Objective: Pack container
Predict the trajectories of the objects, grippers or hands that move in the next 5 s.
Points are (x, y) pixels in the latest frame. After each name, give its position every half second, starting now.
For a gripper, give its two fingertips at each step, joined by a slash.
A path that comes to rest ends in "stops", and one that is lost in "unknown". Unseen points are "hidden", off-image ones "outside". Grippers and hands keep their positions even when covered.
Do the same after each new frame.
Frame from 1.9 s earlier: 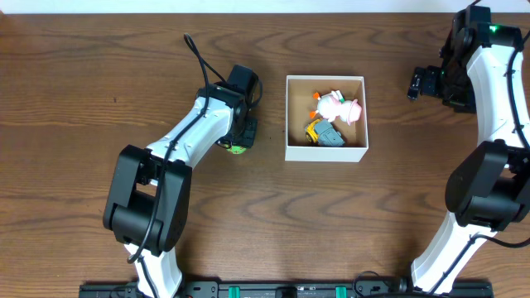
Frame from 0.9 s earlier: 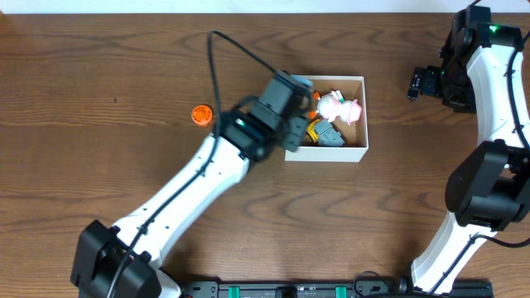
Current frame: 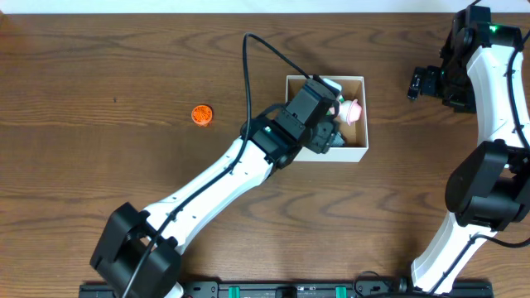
robot's left gripper: (304, 111)/(333, 126) (289, 103)/(326, 121) (194, 106)/(236, 111) (159, 116)/(200, 113) (169, 104)/(208, 103) (175, 111)/(211, 111) (180, 117)/(215, 117) (186, 115)/(221, 116) (188, 116)/(222, 117) (191, 118)/(219, 118) (193, 115)/(218, 116)

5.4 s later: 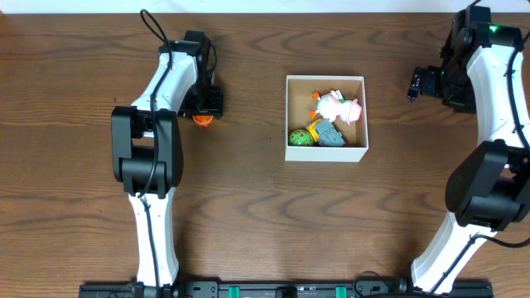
robot's left gripper: (194, 117)/(216, 117) (195, 118)/(214, 118) (196, 117)/(213, 117) (203, 117)/(219, 119) (259, 93)/(277, 100) (320, 101)/(337, 113) (319, 111)/(334, 122) (318, 112)/(334, 123) (316, 114)/(332, 125) (309, 109)/(340, 131) (287, 91)/(319, 114)

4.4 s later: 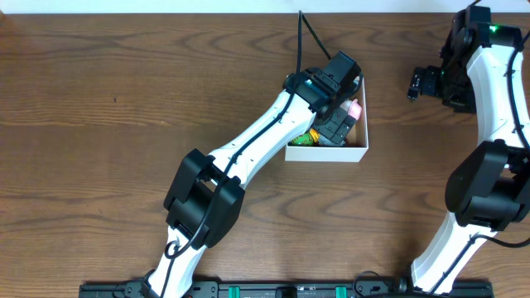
robot's left gripper: (309, 109)/(340, 131) (296, 98)/(328, 120) (165, 83)/(215, 90) (98, 146)/(154, 128) (160, 165)/(204, 159) (168, 184)/(210, 177) (201, 154)/(239, 160) (195, 156)/(234, 167) (158, 161)/(200, 163) (148, 155)/(193, 160) (144, 157)/(192, 163)

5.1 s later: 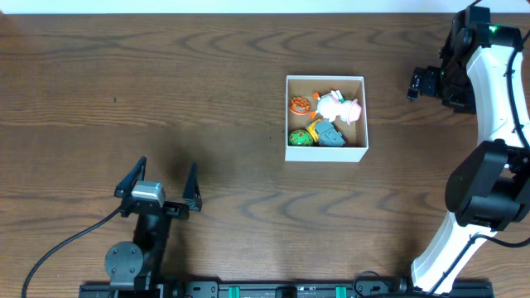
robot's right gripper: (413, 99)/(454, 110) (413, 99)/(454, 110) (413, 99)/(454, 110) (413, 99)/(454, 110) (413, 99)/(454, 110) (408, 84)/(453, 93) (410, 88)/(464, 94) (427, 89)/(484, 95) (394, 139)/(444, 134) (387, 156)/(435, 150) (388, 159)/(436, 154)

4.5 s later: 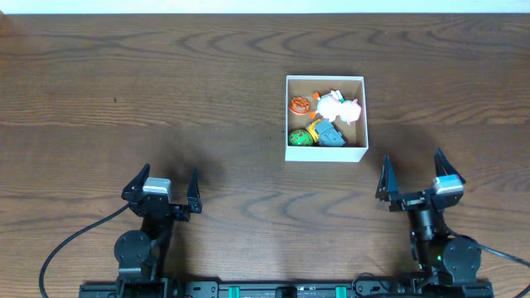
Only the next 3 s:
robot's right gripper: (387, 156)/(435, 150) (388, 159)/(436, 154) (380, 167)/(425, 163) stops

